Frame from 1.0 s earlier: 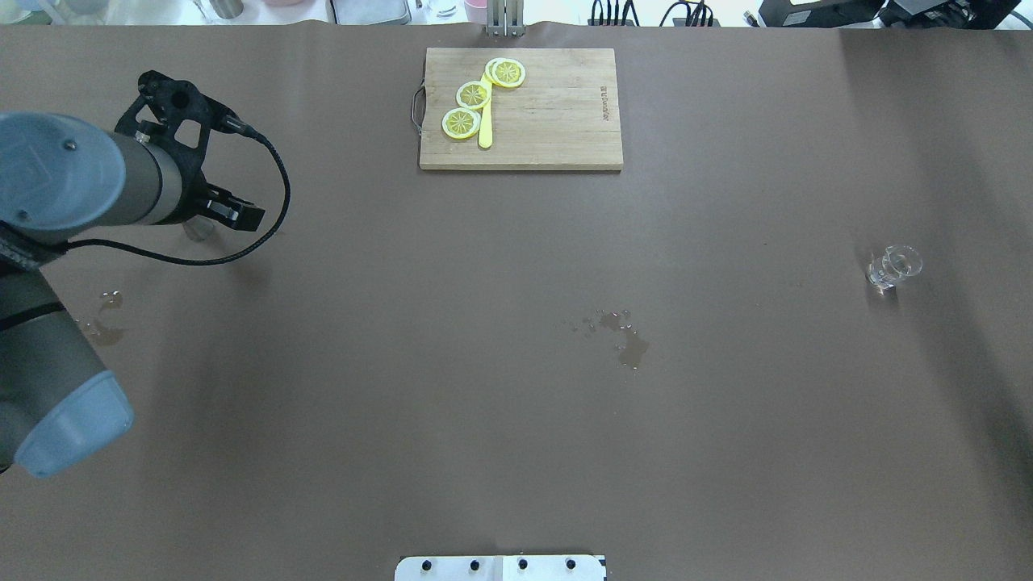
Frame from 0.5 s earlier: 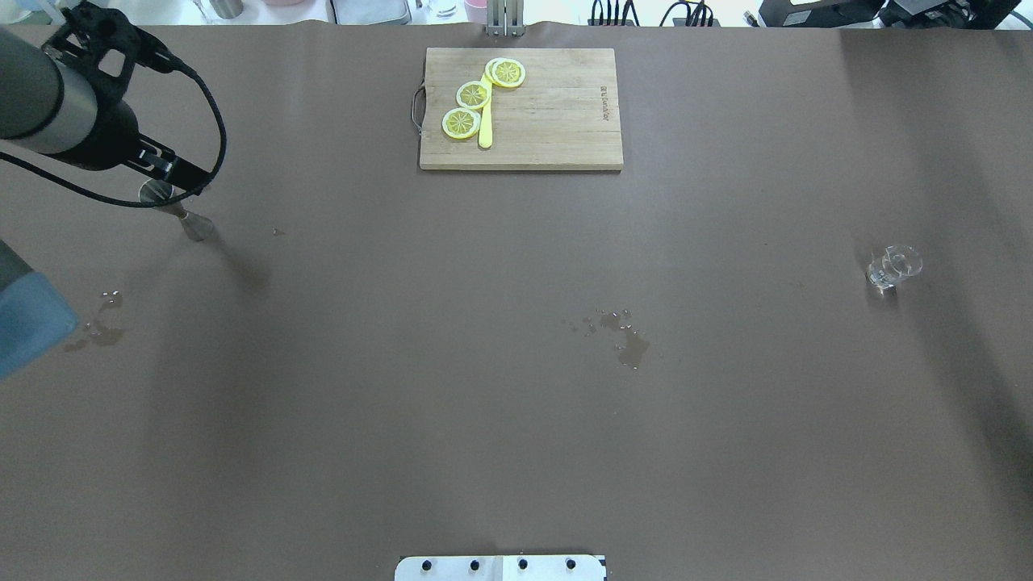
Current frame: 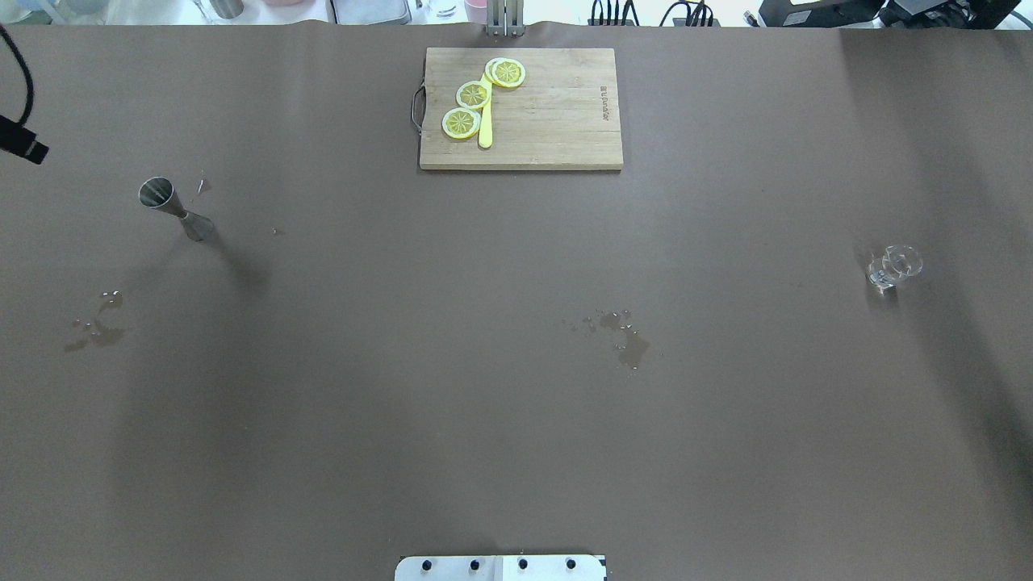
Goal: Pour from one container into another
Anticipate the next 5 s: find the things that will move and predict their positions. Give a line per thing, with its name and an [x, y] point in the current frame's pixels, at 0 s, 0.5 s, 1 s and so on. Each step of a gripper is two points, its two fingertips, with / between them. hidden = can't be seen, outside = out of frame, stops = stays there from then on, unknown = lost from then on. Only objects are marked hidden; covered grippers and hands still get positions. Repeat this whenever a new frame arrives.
robot's left gripper: outside/[45, 154] outside outside outside outside stops

